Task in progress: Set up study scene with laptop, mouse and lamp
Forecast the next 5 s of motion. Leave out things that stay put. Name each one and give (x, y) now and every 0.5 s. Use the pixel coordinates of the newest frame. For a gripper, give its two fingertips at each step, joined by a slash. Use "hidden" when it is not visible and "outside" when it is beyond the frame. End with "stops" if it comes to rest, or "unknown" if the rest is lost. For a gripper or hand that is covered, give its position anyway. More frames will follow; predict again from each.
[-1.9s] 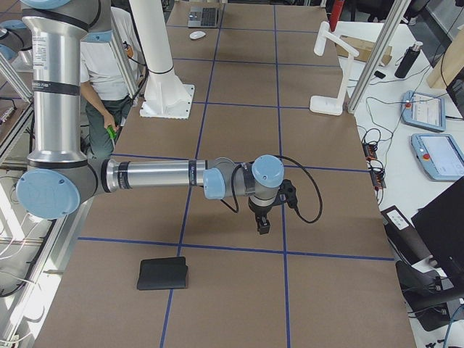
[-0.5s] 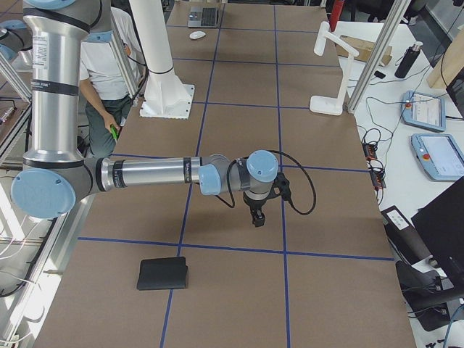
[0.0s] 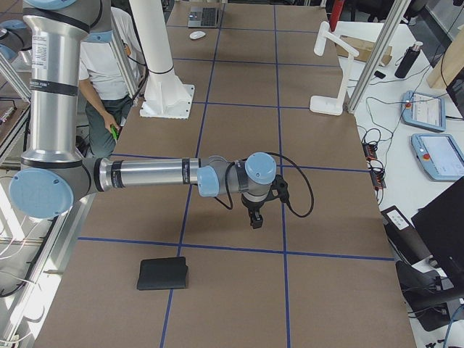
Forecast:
robot's right gripper: (247, 201)/(253, 224) (248, 207)/(256, 230) (248, 208)/(257, 230) (250, 208)/(259, 230) (258, 202)/(267, 223) (259, 197)/(268, 219) (260, 193)/(269, 215) stops

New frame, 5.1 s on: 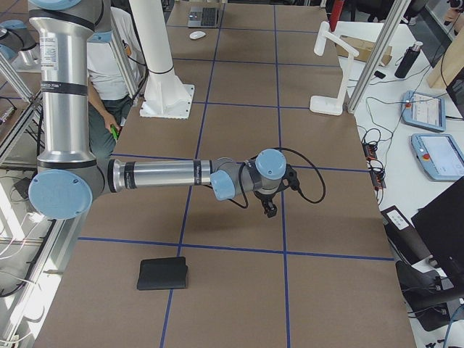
grey laptop: (204, 15) (204, 15) (213, 15) (228, 16) (243, 16) (259, 25) (266, 41) (269, 61) (272, 80) (275, 82) (278, 83)
robot's left gripper: outside outside outside outside outside outside (278, 2)/(279, 3) (282, 28)/(283, 28) (291, 45)/(292, 45) (295, 48)/(296, 48) (297, 49)/(298, 49)

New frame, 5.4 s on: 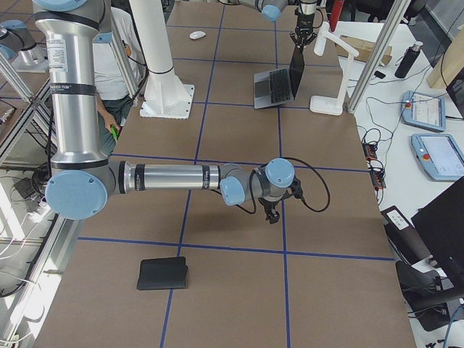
robot's left gripper: (299, 50)/(299, 50) (296, 50)/(302, 50) (281, 39)/(299, 38) (265, 26)/(281, 26) (251, 16)/(262, 19) (248, 0)/(252, 6) outside outside stops
robot's right gripper: (259, 197)/(268, 218) (259, 197)/(268, 218) (260, 197)/(269, 217) (260, 192)/(269, 213) (249, 192)/(258, 214) (225, 209)/(234, 228) (205, 230)/(217, 247) (191, 234)/(203, 250) (178, 234)/(191, 248) (177, 223)/(189, 238) (175, 217)/(188, 232)

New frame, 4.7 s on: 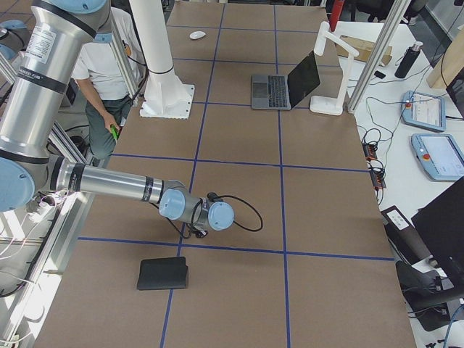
robot's right gripper: (178, 215)/(190, 230) (178, 223)/(191, 238) (193, 239)/(205, 256) (187, 246)/(197, 264) (184, 248)/(194, 265) (183, 248)/(192, 265) (182, 249)/(192, 266) (183, 251)/(192, 268) (184, 251)/(194, 267) (184, 256)/(196, 272) (179, 258)/(190, 275)

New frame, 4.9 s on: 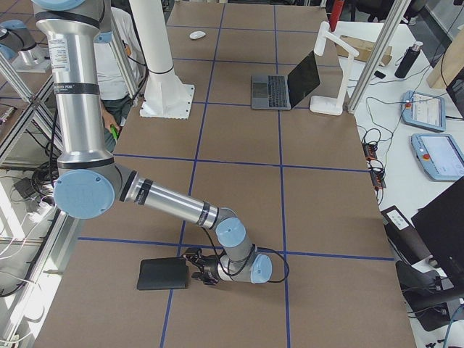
black mouse pad: (162, 273) (162, 273) (162, 273) (162, 273) (162, 273) (164, 272) (165, 271) (179, 257) (202, 235) (231, 206) (253, 182)
robot's right gripper: (181, 257)/(192, 274) (175, 259)/(186, 276) (174, 260)/(184, 276) (172, 259)/(182, 276) (173, 259)/(180, 272) (173, 261)/(178, 269) (177, 264)/(177, 264) (187, 248)/(187, 248) (213, 216)/(213, 217) (242, 187)/(242, 187) (259, 161)/(259, 161)

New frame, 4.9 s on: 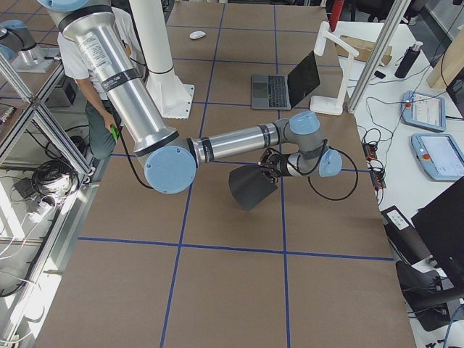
black mouse pad: (252, 186) (258, 173) (264, 161) (270, 149) (276, 143) (278, 138) (277, 137) (275, 135) (273, 136) stops
robot's right gripper: (255, 167)/(255, 167) (264, 150)/(264, 150) (269, 141)/(269, 141) (278, 129)/(278, 129) (285, 124)/(285, 124) (284, 118)/(284, 118) (281, 117)/(281, 117) (281, 112)/(281, 114) (282, 110)/(282, 113) (283, 108)/(282, 113) (288, 104)/(286, 112)

